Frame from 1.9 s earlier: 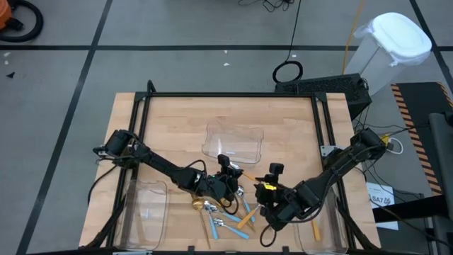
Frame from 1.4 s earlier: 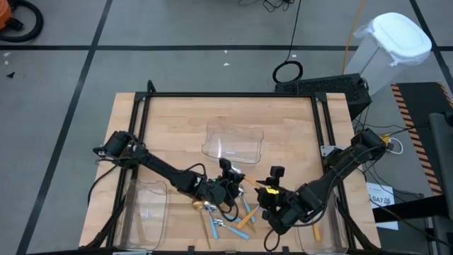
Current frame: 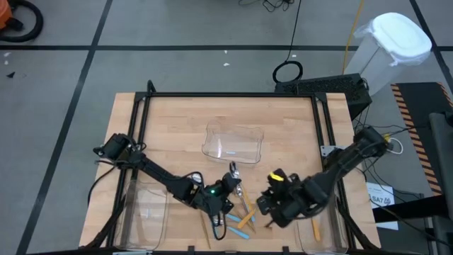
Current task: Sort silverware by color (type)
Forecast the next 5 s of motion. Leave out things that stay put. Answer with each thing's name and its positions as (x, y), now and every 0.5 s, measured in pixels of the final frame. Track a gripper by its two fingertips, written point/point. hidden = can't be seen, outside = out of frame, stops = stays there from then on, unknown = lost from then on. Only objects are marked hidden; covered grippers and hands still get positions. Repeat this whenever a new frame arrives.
orange-handled spoon: (241, 183) (239, 178) (238, 175) (237, 175) (237, 176) (249, 180) (273, 201) (306, 212) (312, 218) (310, 217) (309, 214)
robot's left gripper: (241, 179)/(241, 180) (240, 172)/(239, 172) (240, 170)/(239, 171) (240, 170)/(239, 171) (241, 171)/(240, 173) (241, 169)/(240, 178) (233, 170)/(234, 182) (227, 171)/(227, 183) (227, 175)/(226, 188) stops
robot's right gripper: (260, 192)/(266, 188) (243, 185)/(249, 180) (240, 180)/(245, 175) (243, 179)/(244, 178) (246, 179)/(247, 178) (255, 183)/(255, 183) (278, 204)/(279, 203) (312, 233)/(313, 232) (323, 231)/(324, 231) (320, 223)/(321, 222) (321, 217)/(322, 217)

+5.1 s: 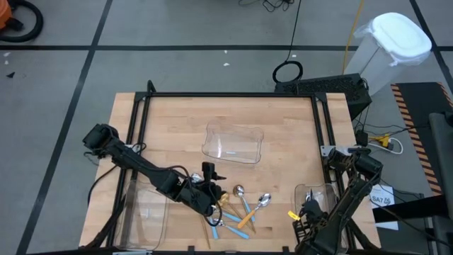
orange-handled spoon: (309, 214) (306, 219) (304, 224) stops
robot's left gripper: (227, 178)/(226, 191) (226, 181)/(225, 194) (224, 181)/(223, 193) (224, 185)/(221, 198) (223, 186)/(221, 199) (213, 198)/(208, 210) (213, 202)/(209, 214) stops
robot's right gripper: (320, 218)/(322, 218) (316, 220)/(322, 218) (297, 222)/(304, 219) (259, 208)/(264, 203) (237, 207)/(242, 202) (226, 218)/(229, 211) (226, 224)/(228, 217) (229, 232)/(230, 225) (232, 230)/(234, 223) (234, 227)/(235, 225) (231, 225)/(232, 223)

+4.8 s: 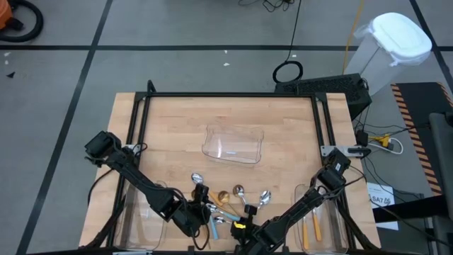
blue-handled spoon: (231, 224) (234, 220) (237, 216) (239, 203) (238, 191) (238, 186) (238, 194) (240, 195) (242, 197) (240, 199) (231, 205)
robot's left gripper: (214, 203)/(210, 215) (215, 203)/(211, 215) (213, 197)/(209, 208) (209, 189)/(206, 200) (208, 181)/(206, 193) (202, 174)/(202, 185) (207, 179)/(208, 191) (211, 184)/(211, 196) (215, 188)/(216, 201) (218, 200)/(220, 215) (223, 203)/(225, 218)
robot's right gripper: (233, 224)/(234, 222) (234, 225)/(235, 224) (239, 221)/(240, 219) (238, 199)/(239, 198) (236, 178)/(236, 177) (236, 185)/(237, 183) (237, 190)/(237, 189) (243, 192)/(244, 191) (239, 190)/(240, 188) (236, 194)/(237, 193) (225, 202)/(227, 200)

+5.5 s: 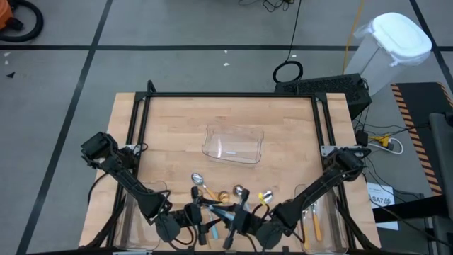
blue-handled spoon: (219, 211) (219, 212) (218, 212) (192, 210) (168, 214) (146, 212) (149, 212) (154, 215) (157, 217) (161, 220) (161, 220)
robot's left gripper: (223, 202)/(226, 217) (224, 205)/(226, 217) (224, 210)/(224, 213) (204, 203)/(204, 207) (170, 219)/(171, 222) (143, 221)/(144, 224) (138, 214)/(141, 219) (141, 213)/(145, 218) (162, 199)/(164, 205) (178, 189)/(181, 195) (194, 194)/(196, 202)
robot's right gripper: (211, 208)/(212, 206) (210, 208)/(210, 206) (211, 213)/(212, 210) (233, 222)/(238, 214) (243, 223)/(248, 216) (239, 213)/(244, 207) (238, 212)/(243, 205) (239, 214)/(244, 207) (240, 215)/(245, 208) (241, 216)/(245, 210) (232, 231)/(235, 223)

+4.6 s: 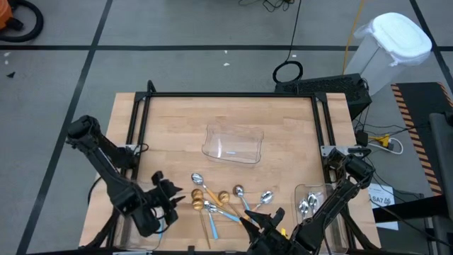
blue-handled spoon: (224, 213) (224, 213) (224, 213) (224, 213) (224, 213) (224, 213) (224, 213) (228, 210) (233, 207) (234, 207) (236, 204)
robot's left gripper: (184, 189)/(186, 196) (195, 193)/(197, 201) (200, 193)/(202, 201) (203, 192)/(205, 200) (203, 192)/(205, 199) (203, 192)/(205, 199) (204, 191)/(205, 199) (206, 191)/(208, 199) (207, 193)/(209, 200) (209, 195)/(211, 202) (209, 197)/(210, 205)
robot's right gripper: (241, 217)/(246, 211) (227, 235)/(228, 226) (228, 217)/(230, 209) (230, 217)/(231, 209) (228, 219)/(229, 211) (228, 218)/(228, 211) (228, 213)/(228, 211) (227, 211)/(227, 208) (236, 208)/(236, 206) (237, 208)/(238, 206) (235, 205)/(235, 202)

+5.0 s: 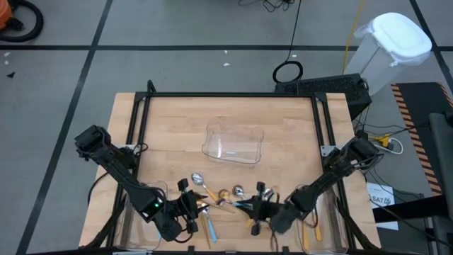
blue-handled spoon: (236, 204) (236, 199) (236, 197) (236, 197) (236, 197) (234, 198) (221, 200) (197, 203) (174, 210) (153, 214) (141, 212)
robot's left gripper: (209, 197)/(210, 205) (221, 200)/(223, 207) (231, 194)/(235, 208) (239, 192)/(243, 206) (241, 192)/(245, 203) (242, 198)/(243, 200) (237, 201)/(237, 202) (208, 199)/(208, 201) (177, 214)/(178, 216) (154, 224)/(155, 225) (135, 223)/(136, 224)
robot's right gripper: (235, 205)/(236, 203) (231, 197)/(231, 195) (230, 198)/(230, 195) (230, 198)/(230, 195) (230, 198)/(230, 195) (230, 199)/(230, 196) (230, 203)/(231, 195) (236, 208)/(236, 198) stops

